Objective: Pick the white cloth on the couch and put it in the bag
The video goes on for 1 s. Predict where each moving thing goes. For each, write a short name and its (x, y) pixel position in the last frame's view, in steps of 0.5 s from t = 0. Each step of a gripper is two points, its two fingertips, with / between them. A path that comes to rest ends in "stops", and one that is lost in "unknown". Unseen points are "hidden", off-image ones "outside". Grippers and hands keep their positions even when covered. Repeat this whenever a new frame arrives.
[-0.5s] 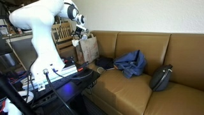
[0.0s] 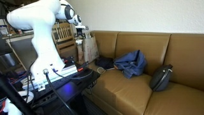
gripper: (83, 40)/(77, 40) (87, 41)/(82, 42) (89, 36)/(84, 38)

